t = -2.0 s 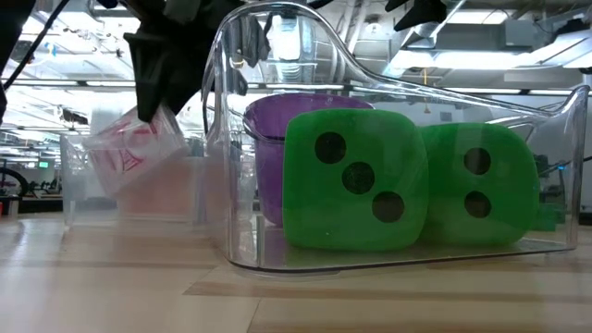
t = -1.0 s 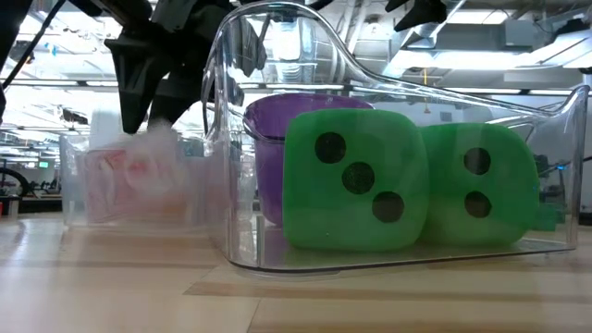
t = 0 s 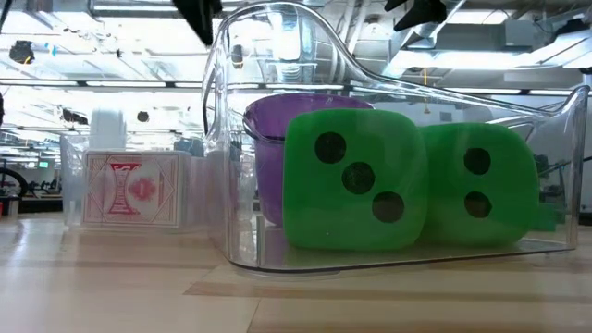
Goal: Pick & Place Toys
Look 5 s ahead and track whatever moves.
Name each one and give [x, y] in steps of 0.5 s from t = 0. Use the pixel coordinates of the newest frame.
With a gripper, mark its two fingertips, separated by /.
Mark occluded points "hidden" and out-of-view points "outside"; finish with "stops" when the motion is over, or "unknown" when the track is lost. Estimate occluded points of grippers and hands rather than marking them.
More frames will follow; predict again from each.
red toy block: [0, 210] [0, 210] [0, 210] [0, 210] [0, 210] [0, 210] [0, 210] [6, 209] [14, 208] hidden hidden
robot's left gripper: [205, 51]/[197, 41] [175, 30]/[185, 10] outside outside/[27, 23] outside outside outside outside outside outside [31, 140]/outside
robot's right gripper: [386, 12]/[394, 31] [385, 11]/[394, 31] [389, 5]/[398, 26] outside/[409, 11] stops

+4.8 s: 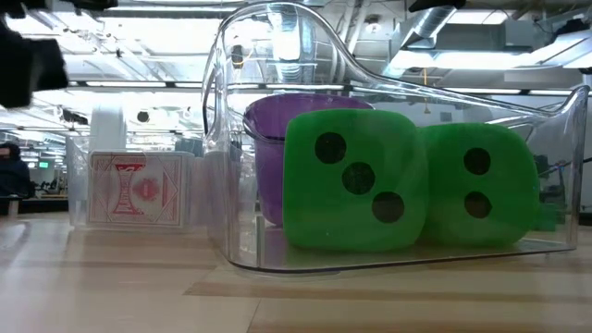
robot's left gripper: [15, 102]/outside [10, 137]/outside outside outside outside outside [90, 11]/outside outside outside outside outside
robot's right gripper: outside/[409, 12] outside/[410, 14] outside/[413, 17] outside/[412, 17] outside/[413, 17] outside/[412, 16] outside/[407, 5] outside outside outside outside

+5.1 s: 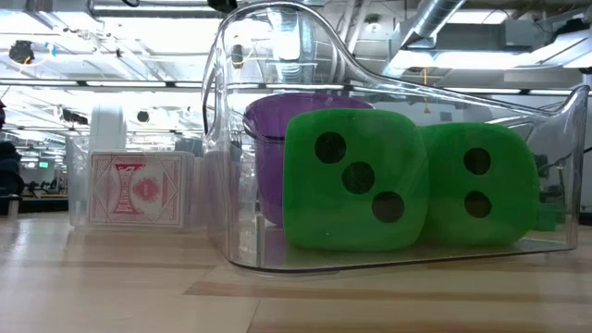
red toy block: hidden hidden hidden hidden [308, 3] [363, 35] hidden hidden hidden hidden hidden
robot's right gripper: outside outside outside outside outside [367, 32]/[368, 39] [411, 62]/[414, 68] [366, 123]/[370, 128] [361, 150]/[365, 154] [356, 148]/[360, 152] [348, 135]/[358, 146]

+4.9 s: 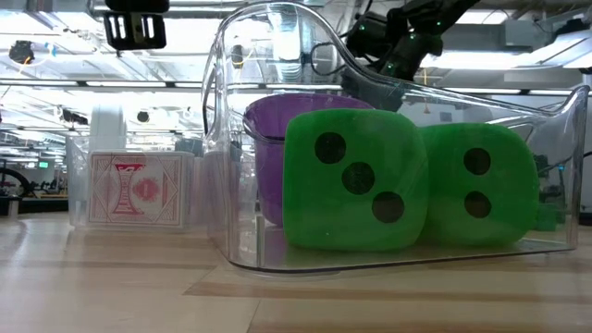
robot's left gripper: outside outside [210, 7]/outside [226, 26]/outside [235, 37]/[241, 8] [238, 31]/[243, 2] stops
robot's right gripper: [348, 138]/[357, 148] [383, 108]/[395, 121] [478, 70]/[501, 80] [537, 121]/[569, 128] [535, 159]/[566, 161] [530, 184]/[555, 181] [538, 212]/[563, 210] [543, 214]/[560, 213] [565, 190]/[565, 190] [547, 152]/[547, 152] [468, 83]/[468, 83]

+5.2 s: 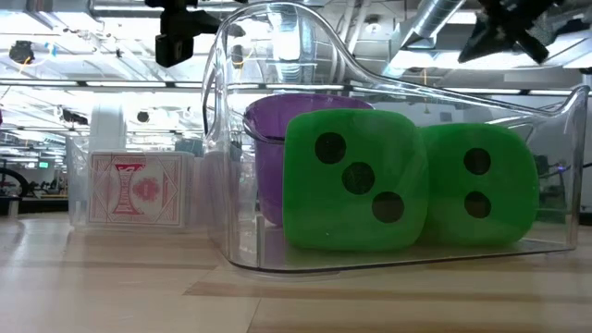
robot's left gripper: [242, 33]/[247, 5] [245, 38]/[250, 12] [249, 30]/[254, 2] [251, 27]/[255, 0] [255, 20]/outside [260, 8]/outside stops
robot's right gripper: [458, 65]/[458, 65] [428, 41]/[434, 45] [412, 82]/[431, 91] [417, 138]/[440, 144] [425, 178]/[450, 182] [433, 201]/[459, 203] [436, 214]/[461, 216] [433, 215]/[456, 216] [436, 215]/[451, 216] [437, 215]/[448, 216] [427, 163]/[437, 167]

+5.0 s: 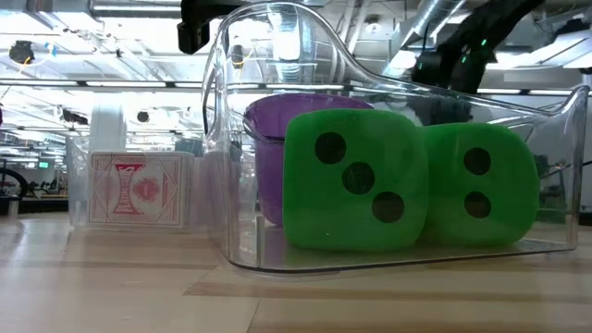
robot's left gripper: [260, 8]/outside [261, 11]/outside [263, 10]/outside [263, 10]/outside [263, 10]/outside [262, 10]/outside [265, 17]/outside [267, 13]/outside outside outside outside
robot's right gripper: [427, 163]/[437, 167] [411, 116]/[420, 126] [392, 146]/[401, 156] [388, 151]/[397, 160] [385, 148]/[400, 162] [403, 121]/[419, 138] [471, 82]/[491, 102] outside outside outside outside

